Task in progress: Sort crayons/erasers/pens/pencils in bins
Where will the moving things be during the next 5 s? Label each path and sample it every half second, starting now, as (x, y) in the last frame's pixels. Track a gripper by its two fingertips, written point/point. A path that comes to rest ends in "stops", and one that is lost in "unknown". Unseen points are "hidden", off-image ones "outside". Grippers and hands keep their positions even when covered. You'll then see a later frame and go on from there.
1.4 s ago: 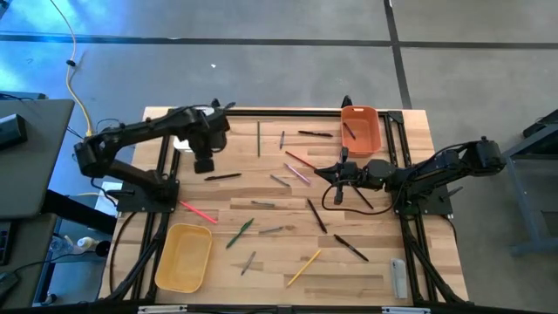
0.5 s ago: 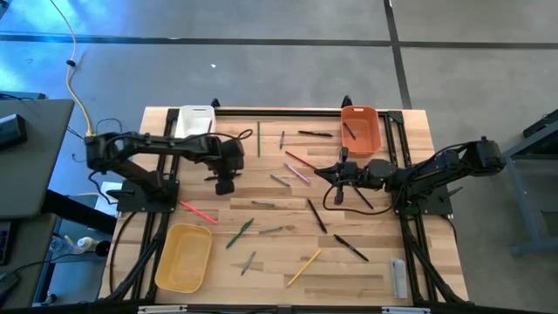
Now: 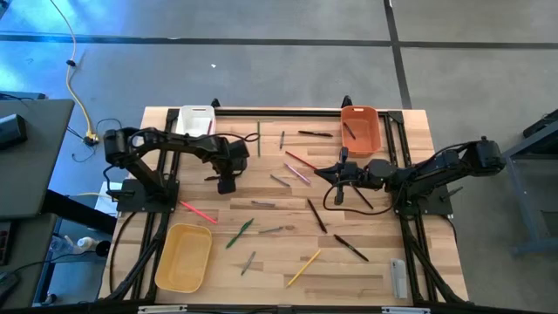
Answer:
black pen: (223, 176) (216, 188) (209, 200) (201, 212) (188, 243) (186, 256) (190, 257) stops
robot's left gripper: (230, 175)/(230, 180) (232, 178)/(232, 179) (236, 178)/(236, 179) (212, 208)/(212, 209) (193, 247)/(193, 247) (193, 244)/(194, 244) (190, 242)/(193, 244) (191, 254)/(193, 257) (235, 229)/(235, 229) (252, 189)/(252, 189) (245, 163)/(245, 163)
robot's right gripper: (314, 172)/(314, 172) (314, 172)/(314, 172) (314, 172)/(314, 172) (314, 172)/(314, 172) (314, 172)/(314, 172) (314, 172)/(314, 172) (314, 172)/(314, 172) (314, 172)/(314, 172) (314, 172)/(314, 172) (308, 163)/(308, 163) (307, 161)/(307, 161)

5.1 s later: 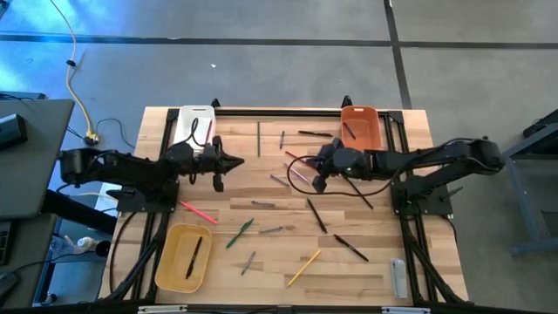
red pencil: (302, 160) (302, 160) (302, 160) (302, 160) (302, 160) (299, 160) (284, 158) (268, 156) (262, 159) stops
robot's left gripper: (244, 161)/(244, 161) (243, 157)/(243, 157) (243, 159)/(243, 159) (243, 159)/(243, 159) (243, 159)/(243, 159) (243, 159)/(243, 159) (243, 160)/(243, 160) (246, 157)/(245, 160) (260, 150)/(259, 157) (267, 156)/(266, 162) (265, 155)/(265, 155)
robot's right gripper: (307, 162)/(307, 162) (304, 171)/(304, 171) (313, 168)/(316, 164) (315, 170)/(319, 165) (315, 172)/(316, 169) (311, 169)/(311, 169) (281, 174)/(281, 173) (269, 167)/(269, 166) (266, 171)/(266, 171) stops

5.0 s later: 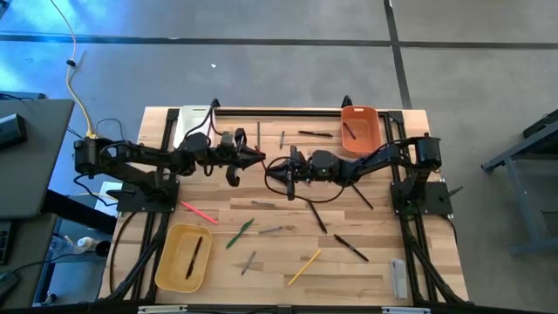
red pencil: (262, 161) (244, 148) (225, 135) (209, 126) (204, 131) (206, 127) (207, 128) (207, 128) (207, 134) (206, 136) (202, 136)
robot's left gripper: (265, 155)/(265, 155) (250, 140)/(251, 140) (231, 126)/(231, 126) (215, 122)/(215, 122) (212, 120)/(212, 120) (212, 116)/(213, 116) (210, 117)/(210, 117) (207, 119)/(207, 119) (206, 122)/(207, 122) (207, 129)/(207, 129) (206, 129)/(208, 130)
robot's right gripper: (266, 173)/(266, 171) (267, 176)/(269, 166) (272, 174)/(272, 172) (289, 164)/(289, 163) (298, 160)/(298, 160) stops

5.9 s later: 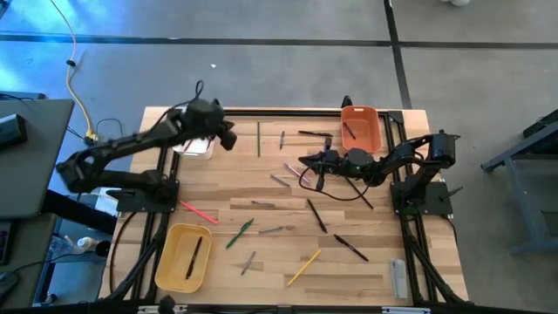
light pink pen: (298, 174) (298, 174) (298, 174) (298, 174) (298, 174) (298, 174) (298, 174) (296, 170) (293, 167) (272, 166) (266, 171)
robot's left gripper: (234, 125)/(234, 125) (241, 146)/(241, 146) (240, 150)/(240, 150) (240, 152)/(240, 152) (237, 157)/(237, 157) (238, 161)/(238, 161) (238, 161)/(238, 161) (237, 158)/(237, 158) (237, 156)/(237, 156) (246, 159)/(245, 162) (262, 159)/(261, 166)
robot's right gripper: (298, 159)/(298, 159) (300, 159)/(300, 159) (291, 164)/(292, 162) (292, 164)/(298, 156) (296, 173)/(302, 165) (299, 178)/(303, 172) (302, 181)/(306, 175) (303, 177)/(304, 177) (287, 175)/(287, 174) (274, 173)/(274, 172) (269, 177)/(269, 176)

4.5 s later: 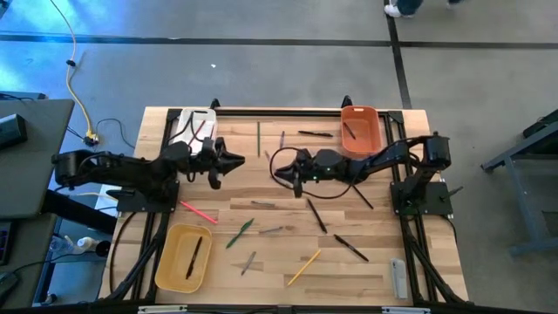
light pink pen: (272, 166) (266, 171) (266, 172) (265, 173) (254, 171) (238, 189) (223, 209) (206, 236) (190, 258) (183, 264) hidden
robot's left gripper: (246, 159)/(245, 162) (262, 159)/(261, 166) (268, 164)/(268, 169) (265, 161)/(265, 162) (257, 163)/(257, 164) (248, 178)/(248, 179) (232, 201)/(232, 202) (217, 229)/(217, 229) (204, 248)/(205, 249) (192, 253)/(193, 253) (195, 245)/(196, 245)
robot's right gripper: (274, 173)/(274, 172) (269, 177)/(269, 176) (268, 180)/(269, 179) (270, 182)/(271, 174) (281, 176)/(283, 168) (289, 172)/(289, 171) stops

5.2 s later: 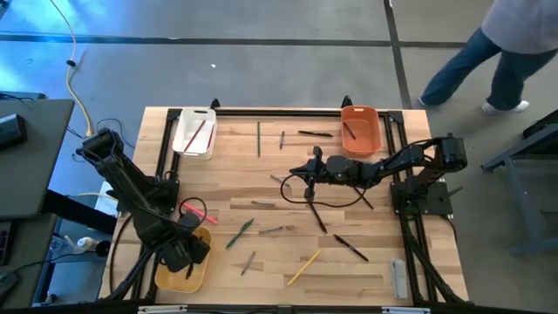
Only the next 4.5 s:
robot's left gripper: (194, 243)/(195, 244) (190, 242)/(194, 246) (206, 220)/(207, 222) (241, 202)/(241, 202) (253, 179)/(253, 179) (253, 172)/(253, 172) (260, 177)/(260, 177) (261, 177)/(261, 177) (248, 169)/(248, 169) (247, 166)/(247, 166)
robot's right gripper: (290, 172)/(290, 172) (290, 172)/(290, 172) (290, 172)/(290, 172) (290, 172)/(290, 172) (301, 167)/(301, 167) (328, 171)/(328, 171) (333, 184)/(336, 181) (324, 194)/(329, 188) (295, 187)/(299, 180) (283, 184)/(287, 177)

